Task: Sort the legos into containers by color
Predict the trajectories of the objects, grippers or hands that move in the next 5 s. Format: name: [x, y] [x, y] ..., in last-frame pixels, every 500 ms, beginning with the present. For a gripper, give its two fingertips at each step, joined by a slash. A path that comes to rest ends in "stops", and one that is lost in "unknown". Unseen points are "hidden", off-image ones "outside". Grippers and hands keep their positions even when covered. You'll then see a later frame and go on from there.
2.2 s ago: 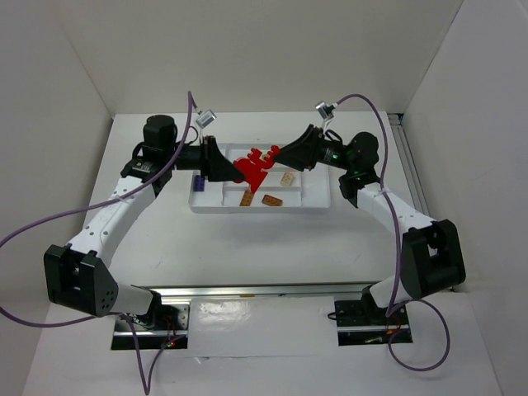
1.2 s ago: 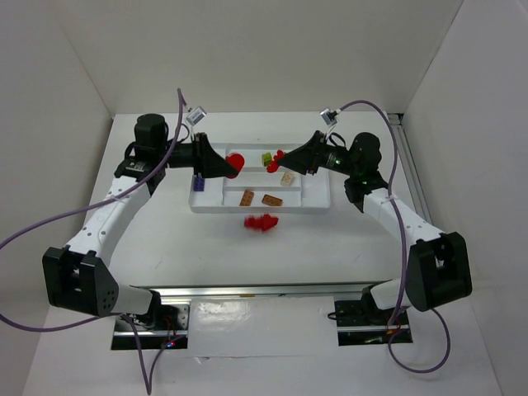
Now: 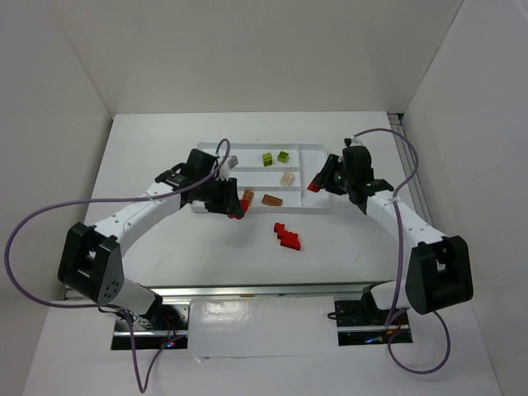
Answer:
red rounded lego brick: [238, 210] [239, 209] [242, 206] [250, 198] [291, 182] [315, 184] [314, 196] stops
red sloped lego brick: [315, 185] [317, 179] [317, 175] [313, 175] stops
long red lego brick: [287, 237] [287, 237] [287, 237] [287, 237] [287, 237] [287, 237] [287, 237] [287, 237] [283, 237] [278, 236] [276, 235]
red curved lego brick: [290, 244] [290, 244] [290, 244] [290, 244] [290, 244] [290, 244] [290, 244] [290, 244] [284, 243] [273, 241] [269, 240]
robot's left gripper: [234, 212]/[242, 213] [232, 216]/[241, 218] [236, 209]/[245, 211] [245, 202]/[253, 204] [301, 168]/[308, 168] [308, 181]/[324, 182] [282, 159]/[305, 162] [230, 164]/[255, 164] [227, 171]/[251, 171] [191, 171]/[214, 167] [218, 210]/[238, 208]
robot's right gripper: [315, 180]/[324, 184] [320, 175]/[330, 178] [315, 168]/[325, 171] [309, 159]/[326, 164] [340, 173]/[361, 186] [357, 186]/[379, 203] [328, 207]/[351, 217] [293, 236]/[320, 238] [281, 241]/[307, 244] [253, 252]/[275, 245] [277, 222]/[297, 224]

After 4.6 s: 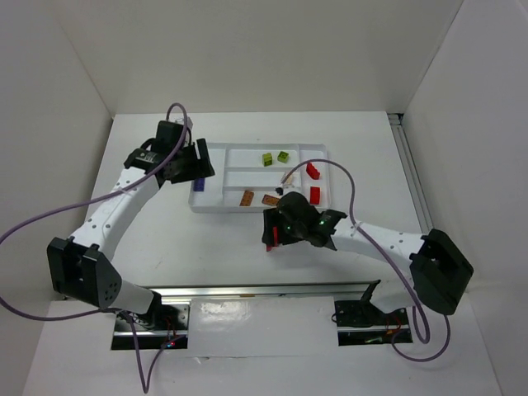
small red square lego brick: hidden [280, 225] hidden hidden [289, 193] [293, 192] [293, 192] [291, 191] [292, 191] [287, 188] [270, 181]
long red lego brick: [276, 235] [276, 235] [276, 236] [278, 236] [285, 209] [289, 206] [289, 206] [287, 205] [288, 205] [283, 201] [267, 194]
red curved lego brick: [271, 241] [269, 240] [270, 241] [273, 241] [279, 219] [284, 217] [284, 217] [282, 216] [283, 216] [278, 212] [263, 204]
robot's left gripper: [192, 177]/[214, 173] [218, 212]/[238, 209] [217, 209]/[237, 207] [208, 206]/[230, 204] [225, 183]/[246, 183] [244, 174]/[262, 175] [264, 201]/[278, 198] [279, 206]/[292, 204] [286, 203]/[290, 202] [285, 205]/[289, 203] [262, 191]/[267, 189]
robot's right gripper: [263, 240]/[283, 236] [272, 223]/[296, 225] [262, 238]/[286, 235] [268, 237]/[282, 234] [277, 215]/[291, 210] [283, 214]/[297, 209] [282, 214]/[296, 208] [280, 213]/[294, 208] [282, 212]/[296, 207] [276, 213]/[304, 204] [270, 201]/[298, 191]

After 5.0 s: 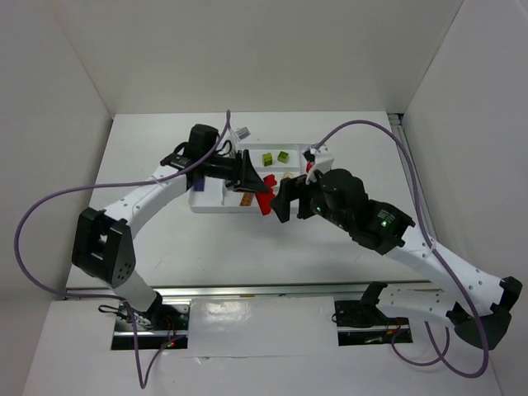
small red square lego brick: [270, 181] [241, 186] [237, 181] [240, 178] [241, 178] [242, 177] [241, 177] [247, 171] [268, 164] hidden hidden
long red lego brick: [267, 194] [241, 200] [236, 195] [239, 193] [241, 193] [241, 193] [240, 192] [237, 191] [230, 186] [224, 187] [231, 194]
red curved lego brick: [263, 204] [235, 211] [231, 206] [234, 203] [236, 203] [236, 203] [235, 202] [232, 200] [225, 195] [220, 196] [226, 203]
robot's left gripper: [262, 191]/[267, 190] [234, 197]/[237, 197] [229, 190]/[231, 190] [234, 189]/[236, 190] [236, 188]/[238, 189] [236, 188]/[238, 189] [236, 187]/[237, 188] [233, 185]/[235, 186] [223, 182]/[226, 181] [215, 184]/[221, 183] [224, 191]/[230, 190]
robot's right gripper: [270, 201]/[298, 191] [247, 171]/[268, 160] [268, 166]/[275, 157] [250, 179]/[256, 170] [245, 181]/[248, 173] [243, 183]/[244, 176] [239, 177]/[239, 175] [242, 172]/[242, 170] [263, 161]/[269, 161] [304, 163]/[313, 165] [311, 162]/[320, 164]

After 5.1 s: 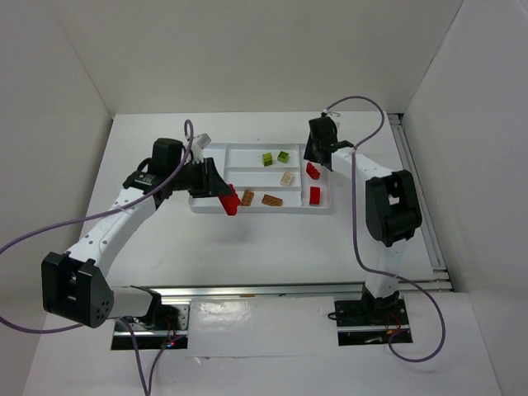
long red lego brick: [233, 196] [237, 194] [245, 192] [245, 190] [244, 190] [243, 189] [245, 187] [251, 186] [251, 186] [252, 185] [279, 166]
red curved lego brick: [229, 205] [232, 203] [239, 201] [239, 200] [239, 200] [239, 200] [239, 197] [246, 196] [247, 196] [247, 195] [246, 185]
robot's left gripper: [224, 192]/[231, 191] [228, 188]/[234, 188] [239, 186]/[241, 187] [240, 184]/[241, 186] [240, 184]/[241, 185] [239, 183]/[241, 185] [236, 184]/[242, 186] [236, 191]/[241, 193] [247, 195]/[250, 197] [249, 193]/[250, 195] [247, 187]/[249, 188]
robot's right gripper: [310, 155]/[321, 158] [303, 154]/[325, 158] [265, 180]/[276, 171] [252, 196]/[255, 184] [246, 197]/[247, 187] [244, 196]/[244, 191] [247, 193]/[249, 190] [253, 191]/[255, 188] [252, 191]/[254, 189] [254, 190]/[256, 187] [277, 171]/[282, 169]

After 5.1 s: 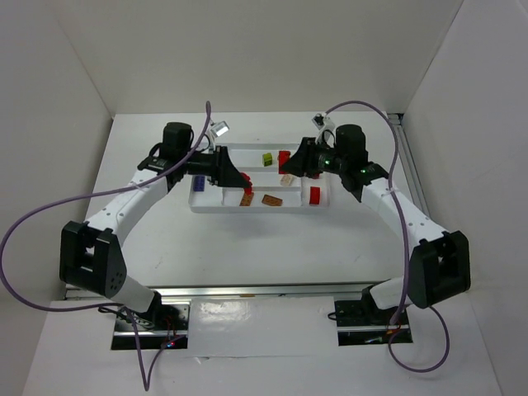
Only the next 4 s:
long red lego brick: [284, 163] [312, 163] hidden hidden hidden [323, 184] stops
red curved lego brick: [246, 183] [238, 179] [235, 182] [235, 182] [251, 178] [286, 170] [308, 167] stops
robot's left gripper: [246, 183]/[249, 184] [235, 181]/[241, 181] [232, 182]/[239, 182] [232, 182]/[239, 182] [236, 182]/[242, 182] [281, 169]/[287, 169] [312, 171]/[318, 171] [306, 169]/[323, 168] [279, 143]/[301, 146]
robot's right gripper: [282, 167]/[288, 166] [310, 171]/[319, 173] [313, 168]/[322, 169] [314, 170]/[324, 171] [309, 169]/[329, 171] [335, 165]/[361, 176] [357, 175]/[381, 194] [359, 177]/[384, 196] [362, 170]/[387, 189]

